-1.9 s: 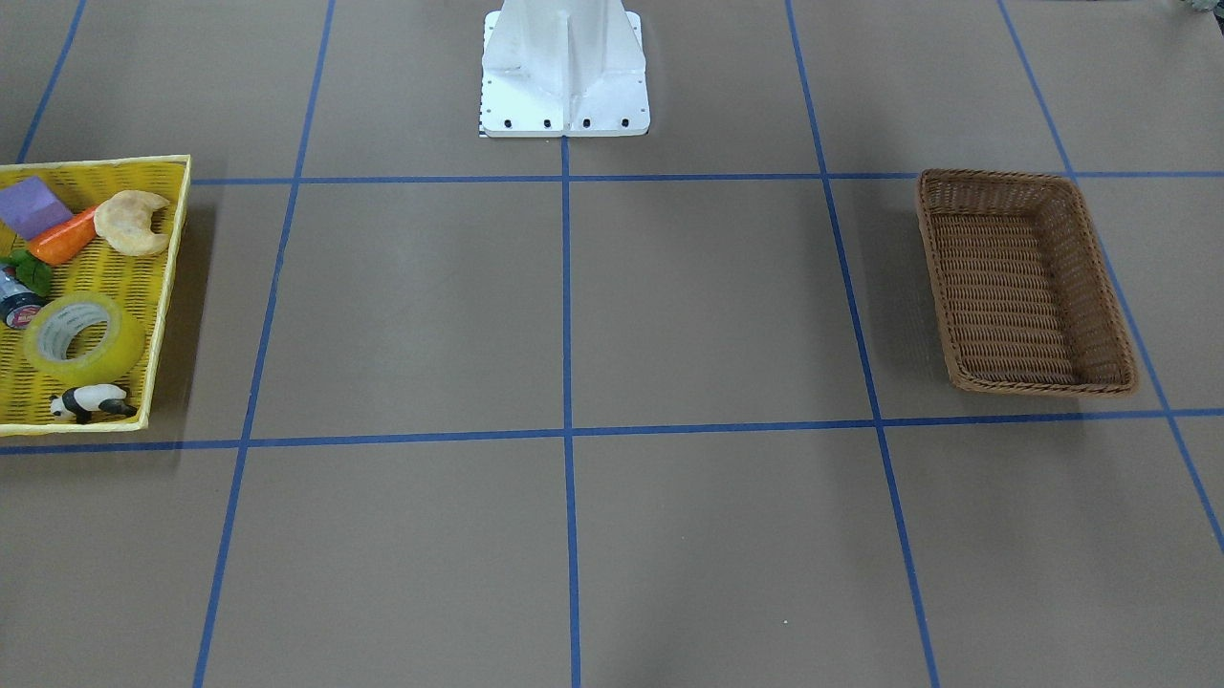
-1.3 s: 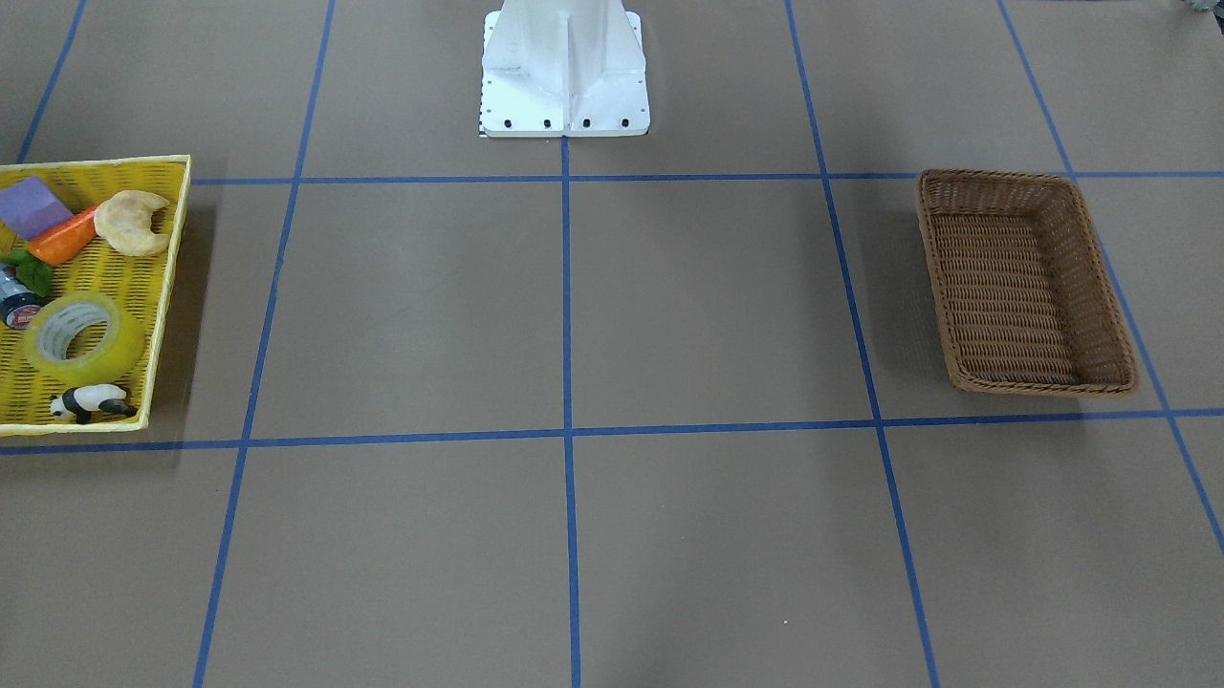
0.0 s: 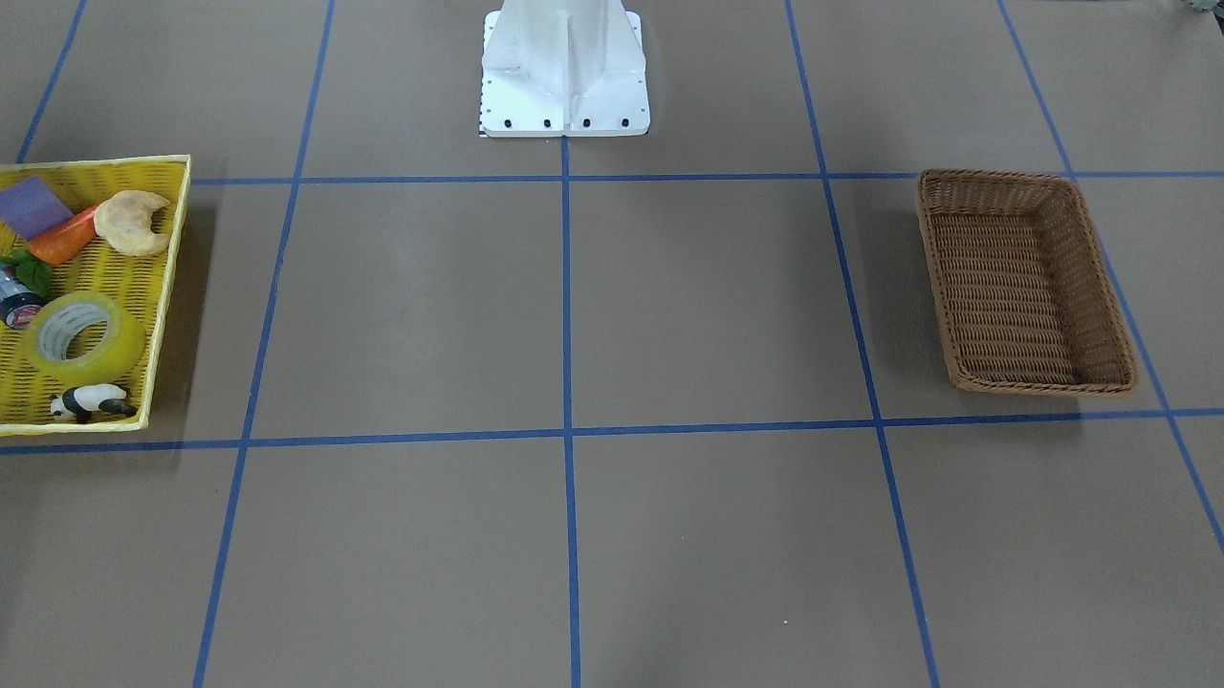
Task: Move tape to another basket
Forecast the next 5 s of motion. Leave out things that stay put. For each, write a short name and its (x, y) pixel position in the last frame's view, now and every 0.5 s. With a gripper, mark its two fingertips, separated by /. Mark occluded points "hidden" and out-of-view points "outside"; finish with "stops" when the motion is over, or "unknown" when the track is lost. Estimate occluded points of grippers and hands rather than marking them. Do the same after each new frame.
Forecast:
yellow tape roll: (82, 338) (82, 338) (82, 338) (82, 338) (75, 336) (61, 333) (48, 330) (76, 345) (148, 353) (284, 325) (420, 297)
robot's left gripper: outside outside outside outside outside outside outside outside outside outside/(1146, 221) (1033, 260)/(962, 199)
robot's right gripper: outside outside (42, 337)/outside (54, 341)/outside (63, 340)/(6, 363) (52, 349)/(34, 357) (19, 345)/(0, 354) (5, 365)/outside (113, 374)/(92, 384) (254, 337)/(234, 346) (424, 304)/(405, 314)

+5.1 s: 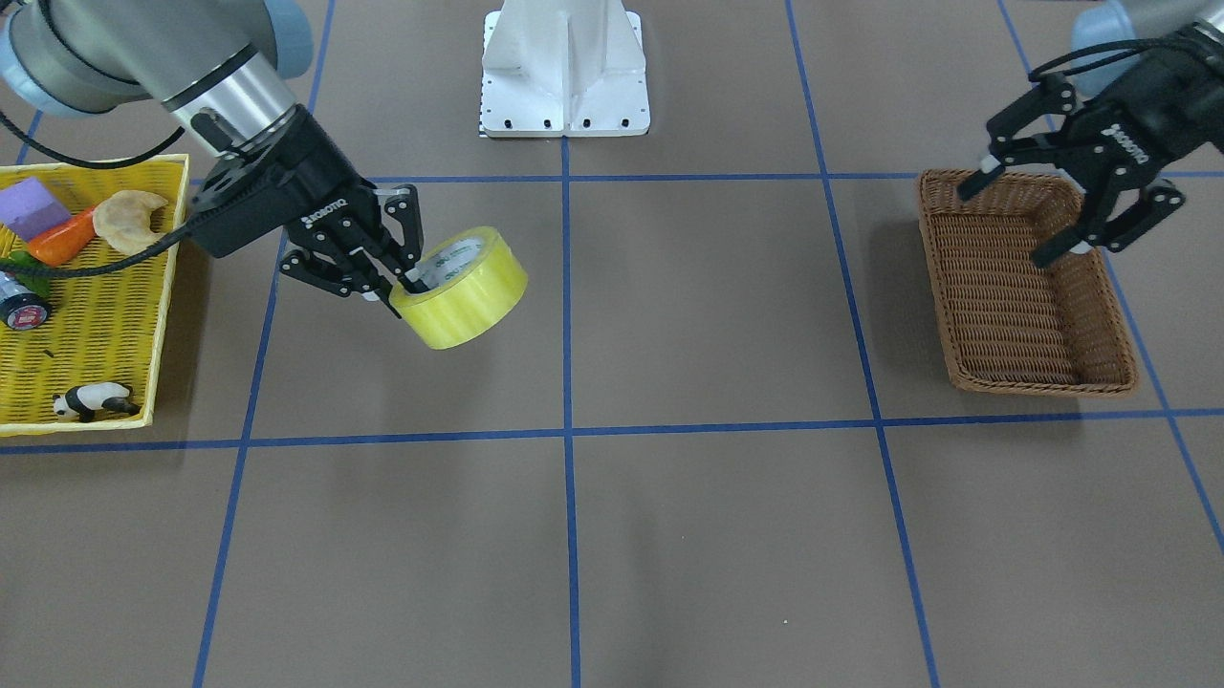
yellow tape roll: (459, 289) (581, 304) (611, 296) (625, 285) (639, 273) (649, 265) (652, 264) (654, 264) (664, 264) (698, 263) (761, 258)
robot's left gripper: (973, 254)/(906, 189) (847, 260)/(783, 192) (817, 285)/(751, 225) (771, 293)/(711, 232) (732, 283)/(675, 217) (704, 278)/(651, 216) (686, 272)/(652, 234) (689, 275)/(656, 238) (700, 279)/(666, 243) (746, 272)/(717, 241) (856, 261)/(835, 238)
robot's right gripper: (459, 298)/(441, 307) (557, 319)/(539, 329) (587, 308)/(569, 319) (601, 298)/(583, 308) (607, 293)/(589, 304) (616, 283)/(598, 295) (622, 272)/(599, 288) (639, 226)/(568, 277) (601, 235)/(525, 289) (457, 320)/(371, 359) (261, 407)/(159, 437)

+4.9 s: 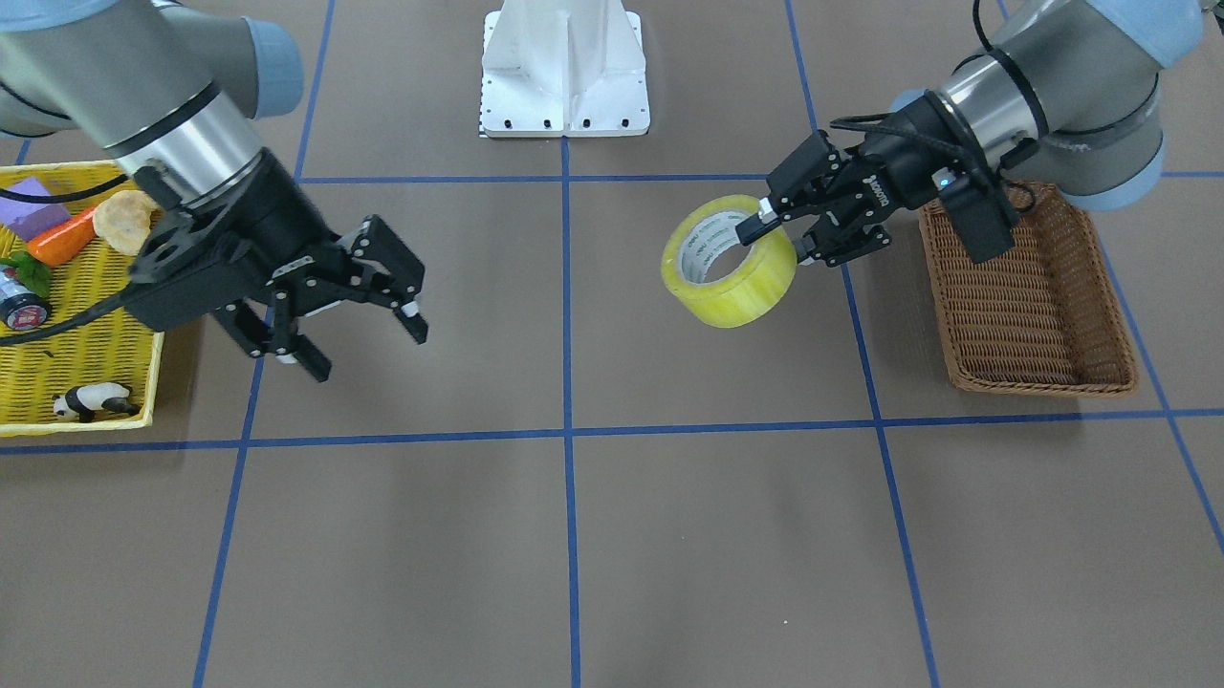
yellow tape roll: (729, 262) (840, 249) (952, 236) (1050, 227) (1065, 240) (1070, 257) (1062, 283) (1029, 305) (998, 319) stops
robot's left gripper: (820, 265)/(797, 241) (947, 253)/(931, 231) (1050, 231)/(1042, 216) (1075, 221)/(1073, 215) (1093, 238)/(1091, 233) (1104, 256)/(1102, 248) (1105, 264)/(1098, 253) (1110, 261)/(1099, 243) (1175, 274)/(1146, 246) outside outside
robot's right gripper: (322, 386)/(226, 416) (102, 427)/outside outside outside outside outside outside outside outside outside outside

